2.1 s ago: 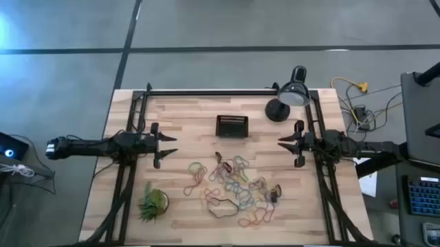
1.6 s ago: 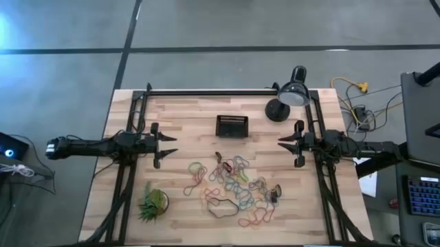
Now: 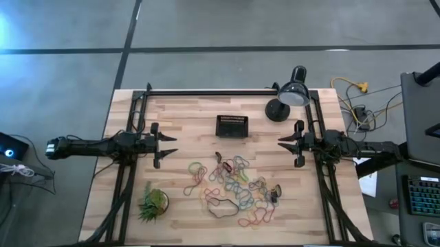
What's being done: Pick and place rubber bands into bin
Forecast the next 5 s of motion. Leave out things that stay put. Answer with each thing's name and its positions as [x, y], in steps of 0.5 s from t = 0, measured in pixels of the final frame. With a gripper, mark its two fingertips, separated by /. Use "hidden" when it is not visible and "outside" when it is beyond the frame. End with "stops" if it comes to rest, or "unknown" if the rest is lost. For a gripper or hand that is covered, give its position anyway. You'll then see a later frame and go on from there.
robot's left gripper: [178, 142]/[178, 150] [178, 142]/[178, 150] [178, 140]/[178, 149] [178, 139]/[178, 147] [175, 130]/[177, 138] [180, 138]/[181, 145] [183, 137]/[184, 144] [189, 139]/[190, 146] [193, 138]/[195, 146] [194, 135]/[195, 143] [193, 134]/[194, 142]
robot's right gripper: [278, 143]/[278, 140] [278, 143]/[278, 140] [278, 143]/[278, 140] [281, 139]/[281, 137] [286, 135]/[285, 133] [285, 145]/[285, 142] [271, 150]/[270, 147] [262, 164]/[261, 161] [251, 168]/[250, 166] [246, 168]/[245, 165] [247, 168]/[247, 165]

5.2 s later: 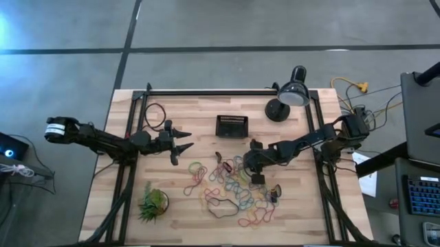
teal rubber band: [241, 163] [242, 156] [244, 149] [241, 136] [237, 127] [233, 126] stops
robot's left gripper: [193, 134]/[194, 142] [193, 135]/[194, 143] [193, 134]/[194, 142] [192, 134]/[194, 142] [192, 134]/[194, 142] [192, 134]/[194, 142] [192, 134]/[194, 142] [196, 143]/[197, 151] [211, 149]/[211, 157] [219, 151]/[218, 156] [220, 152]/[218, 157]
robot's right gripper: [247, 169]/[247, 167] [247, 166]/[247, 166] [244, 147]/[244, 147] [241, 130]/[241, 130] [236, 119]/[236, 119] [231, 123]/[231, 123] [229, 127]/[230, 123] [232, 147]/[231, 141] [231, 158]/[230, 153] [249, 160]/[248, 155] [262, 162]/[261, 157]

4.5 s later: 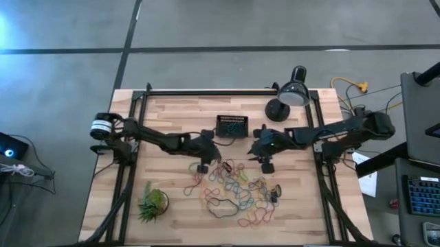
small black clip: [219, 157] [219, 157] [219, 157] [219, 157] [220, 156] [224, 143] [226, 129] stops
robot's left gripper: [219, 151]/[218, 156] [220, 152]/[218, 157] [219, 153]/[218, 157] [219, 152]/[219, 154] [220, 154]/[220, 154] [228, 134]/[228, 134] [226, 118]/[226, 118] [230, 124]/[230, 125] [229, 119]/[230, 122] [216, 146]/[216, 149] [211, 156]/[211, 159]
robot's right gripper: [249, 160]/[248, 155] [262, 162]/[261, 157] [264, 162]/[263, 158] [263, 161]/[263, 159] [263, 161]/[263, 159] [263, 161]/[262, 158] [262, 160]/[261, 158] [262, 160]/[261, 158] [262, 160]/[261, 158] [263, 169]/[262, 167] [275, 183]/[274, 181]

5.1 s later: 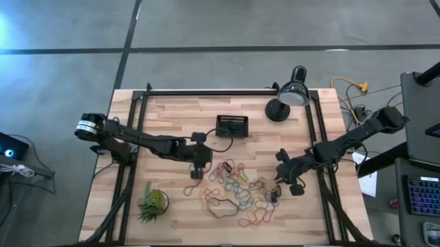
black oval clip: [278, 190] [278, 190] [280, 188] [274, 182] [255, 155] [245, 143] [239, 135] [232, 128] stops
robot's left gripper: [211, 156]/[211, 159] [212, 156]/[211, 159] [212, 156]/[212, 159] [212, 156]/[212, 159] [212, 156]/[212, 159] [211, 156]/[211, 160] [208, 157]/[208, 160] [205, 156]/[205, 160] [204, 156]/[204, 159] [196, 160]/[196, 163] [199, 160]/[198, 164]
robot's right gripper: [277, 183]/[276, 181] [277, 184]/[276, 182] [279, 184]/[278, 182] [273, 178]/[273, 178] [252, 149]/[252, 149] [241, 127]/[241, 127] [236, 121]/[236, 120] [235, 122]/[237, 118] [234, 122]/[236, 117] [236, 143]/[236, 139] [241, 164]/[239, 160]

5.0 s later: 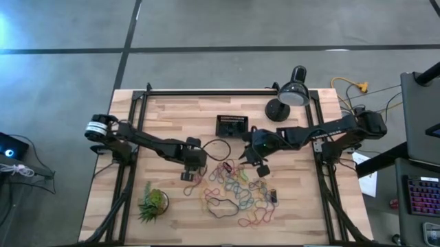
green rubber band: hidden hidden hidden hidden hidden [225, 128] [229, 124] [231, 126] [234, 130] stops
robot's left gripper: [199, 160]/[198, 164] [204, 161]/[203, 164] [205, 163]/[204, 163] [206, 161]/[206, 161] [216, 144]/[216, 144] [224, 118]/[224, 118] [227, 119]/[227, 119] [230, 117]/[230, 121] [227, 121]/[228, 124] [221, 130]/[221, 134] [213, 148]/[213, 153]
robot's right gripper: [241, 164]/[239, 160] [242, 165]/[241, 162] [244, 166]/[243, 163] [244, 166]/[243, 163] [244, 165]/[243, 163] [244, 166]/[243, 163] [244, 168]/[244, 165] [245, 168]/[244, 165] [246, 168]/[245, 166] [239, 171]/[238, 168] [235, 173]/[235, 171]

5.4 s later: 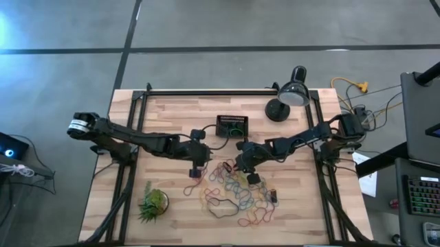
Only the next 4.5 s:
black and red clip: [227, 167] [227, 167] [227, 167] [227, 167] [226, 167] [227, 165] [230, 162] [237, 164] [241, 165] hidden
robot's right gripper: [234, 170]/[234, 168] [233, 170]/[233, 168] [233, 170]/[233, 167] [233, 172]/[233, 169] [233, 172]/[232, 169] [231, 166]/[231, 166] [231, 165]/[231, 165] [243, 163]/[243, 163] [243, 166]/[243, 164] [246, 166]/[245, 162]

